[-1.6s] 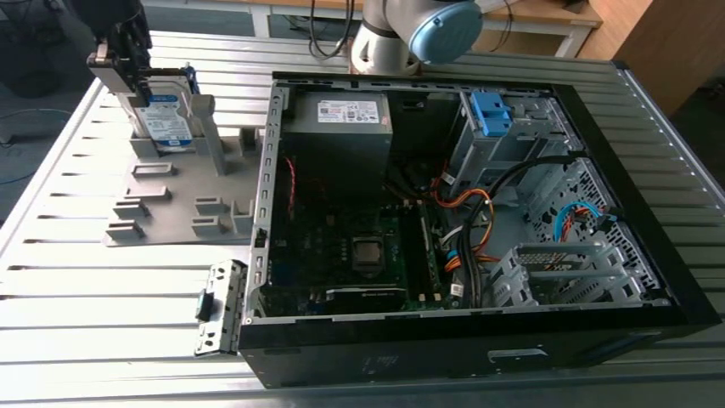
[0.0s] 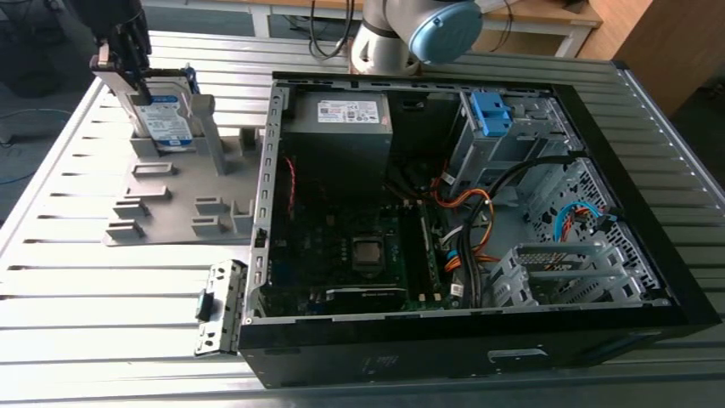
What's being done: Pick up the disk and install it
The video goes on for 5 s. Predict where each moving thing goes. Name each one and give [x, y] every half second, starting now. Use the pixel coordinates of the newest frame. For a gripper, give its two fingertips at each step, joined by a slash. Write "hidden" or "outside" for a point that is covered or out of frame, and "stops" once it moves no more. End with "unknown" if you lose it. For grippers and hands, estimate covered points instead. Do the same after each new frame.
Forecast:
hard disk in blue caddy: [162, 112] [162, 111] [161, 111] [161, 110] [161, 109] [160, 107] [159, 104] [158, 101] [156, 98] [155, 95] [154, 93]
gripper: [152, 96]/[148, 108] [152, 96]/[148, 108] [152, 95]/[147, 107] [151, 93]/[147, 106] [150, 92]/[146, 104] [149, 90]/[145, 102] [149, 89]/[144, 101] [148, 86]/[143, 98] [146, 82]/[142, 95] [145, 79]/[140, 91] [143, 75]/[138, 88]

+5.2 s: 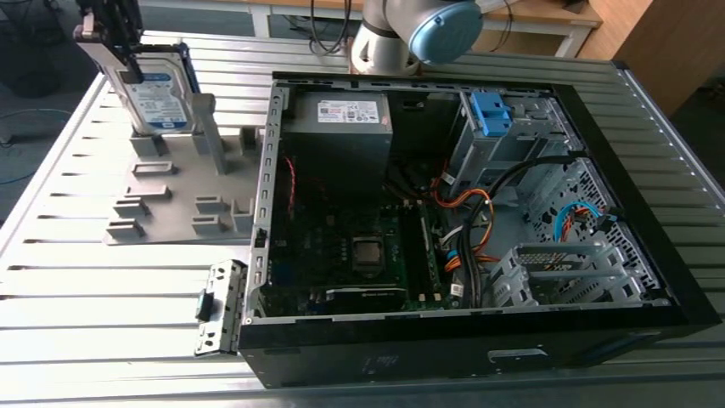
hard disk in blue caddy: [154, 92] [153, 89] [151, 86] [151, 84] [150, 81] [148, 79] [147, 76] [145, 73] [144, 69] [143, 65] [141, 62]
gripper: [143, 74]/[138, 87] [141, 72]/[137, 84] [140, 69]/[135, 81] [139, 66]/[134, 79] [138, 64]/[133, 76] [137, 61]/[132, 73] [135, 58]/[130, 70] [134, 54]/[129, 67] [132, 50]/[127, 63] [130, 46]/[125, 59] [128, 42]/[123, 55]

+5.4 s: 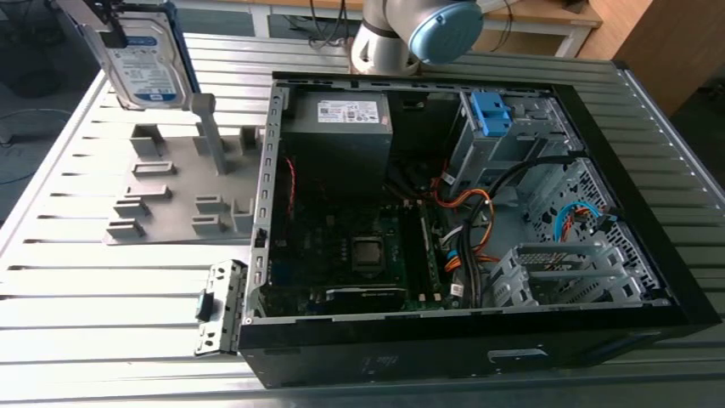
hard disk in blue caddy: [141, 59] [138, 55] [136, 50] [135, 46] [133, 42] [132, 38] [130, 33] [128, 28] [126, 23] [124, 19] [122, 15]
gripper: [127, 39]/[121, 51] [125, 35]/[120, 47] [123, 31]/[118, 43] [121, 26]/[115, 39] [120, 22]/[113, 35] [117, 17]/[111, 30] [115, 12]/[109, 24] [113, 7]/[106, 19] [110, 1]/[104, 14] outside/[101, 9] outside/[99, 4]

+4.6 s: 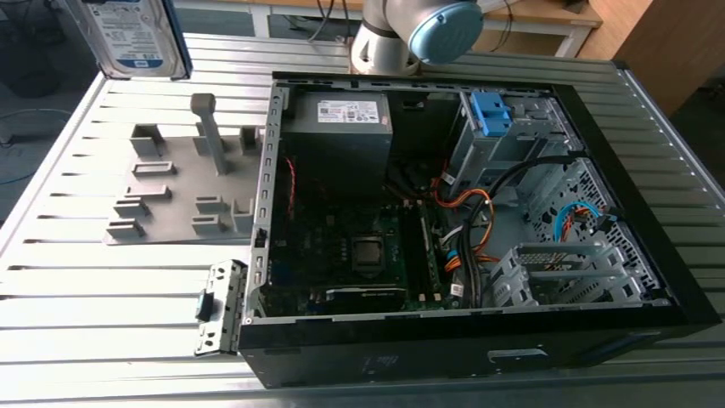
hard disk in blue caddy: [123, 18] [122, 14] [120, 11] [119, 8] [119, 6] [120, 5] stops
gripper: outside/[101, 8] outside/[98, 2] outside outside outside outside outside outside outside outside outside

